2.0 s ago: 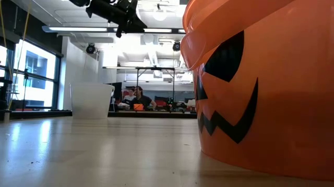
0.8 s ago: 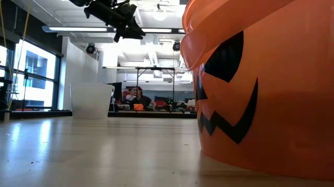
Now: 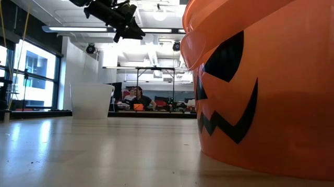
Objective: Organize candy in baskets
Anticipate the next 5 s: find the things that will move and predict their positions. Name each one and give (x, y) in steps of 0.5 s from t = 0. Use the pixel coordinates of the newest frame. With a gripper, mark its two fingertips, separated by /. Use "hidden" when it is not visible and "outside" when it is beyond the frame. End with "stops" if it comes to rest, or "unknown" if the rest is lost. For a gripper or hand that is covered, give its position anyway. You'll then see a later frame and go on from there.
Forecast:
green wrapped candy: hidden hidden (169, 52) (150, 53) (129, 57) (116, 62) (107, 66) hidden hidden hidden hidden
robot's left gripper: (143, 38)/(145, 35) (143, 38)/(145, 35) (142, 36)/(144, 32) (136, 22)/(137, 19) (132, 10)/(133, 5) (130, 3)/outside (130, 5)/(131, 1) (130, 5)/(131, 1) (127, 11)/(129, 8) (121, 19)/(123, 16) (106, 31)/(109, 29)
robot's right gripper: (264, 122)/(264, 122) (251, 100)/(251, 100) (179, 63)/(179, 63) (158, 53)/(158, 53) (123, 50)/(123, 50) (115, 63)/(115, 63) (110, 67)/(110, 67) (106, 60)/(111, 67) (141, 90)/(147, 94) (194, 98)/(199, 96) (197, 100)/(202, 98)

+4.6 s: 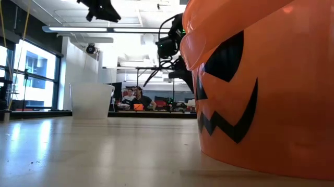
robot's left gripper: (119, 21)/(121, 19) (104, 31)/(107, 30) (97, 24)/(99, 22) (102, 23)/(105, 21) (110, 18)/(113, 15) (114, 18)/(117, 16) stops
robot's right gripper: (195, 98)/(199, 96) (196, 100)/(201, 98) (199, 70)/(204, 70) (228, 80)/(233, 79) (240, 104)/(247, 104) (247, 110)/(254, 110) (242, 112)/(249, 114) (250, 114)/(257, 115) (246, 114)/(252, 115) (243, 116)/(249, 117) (243, 116)/(248, 117)

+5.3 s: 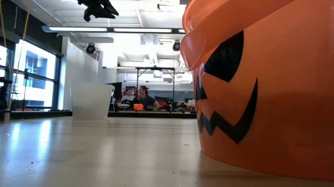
robot's left gripper: (115, 18)/(118, 15) (115, 18)/(118, 15) (115, 18)/(118, 16) (114, 22)/(117, 19) (114, 23)/(117, 21) (114, 23)/(117, 21) (114, 22)/(117, 20) (115, 21)/(117, 19) (115, 21)/(117, 19) (126, 13)/(127, 9) (129, 10)/(130, 5)
robot's right gripper: (246, 116)/(252, 116) (245, 128)/(251, 127) (249, 128)/(249, 128) (248, 117)/(248, 117) (240, 88)/(240, 88) (252, 50)/(252, 50) outside outside outside (290, 36)/(302, 39) (254, 45)/(259, 46)

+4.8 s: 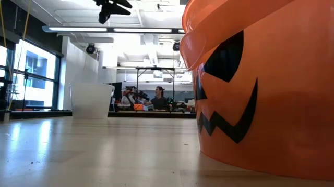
robot's left gripper: (130, 13)/(131, 8) outside outside outside (64, 8)/outside (70, 15)/(66, 8) (72, 37)/(68, 32) (78, 41)/(75, 36) (85, 57)/(81, 52) (85, 60)/(82, 54) (88, 61)/(85, 56)
robot's right gripper: (263, 46)/(269, 48) (248, 44)/(250, 45) (258, 25)/(259, 28) (266, 10)/(266, 16) (272, 2)/(274, 8) (275, 5)/(277, 10) (279, 3)/(281, 9) (278, 2)/(280, 8) (276, 1)/(279, 8) (271, 28)/(275, 34) (270, 50)/(272, 58)

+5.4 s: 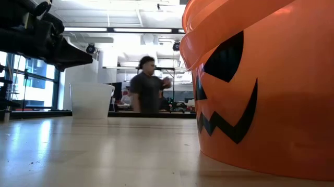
robot's right gripper: (268, 42)/(267, 52) (277, 39)/(271, 50) (273, 45)/(267, 52) (260, 59)/(256, 65) (255, 62)/(253, 68) (254, 65)/(252, 71) stops

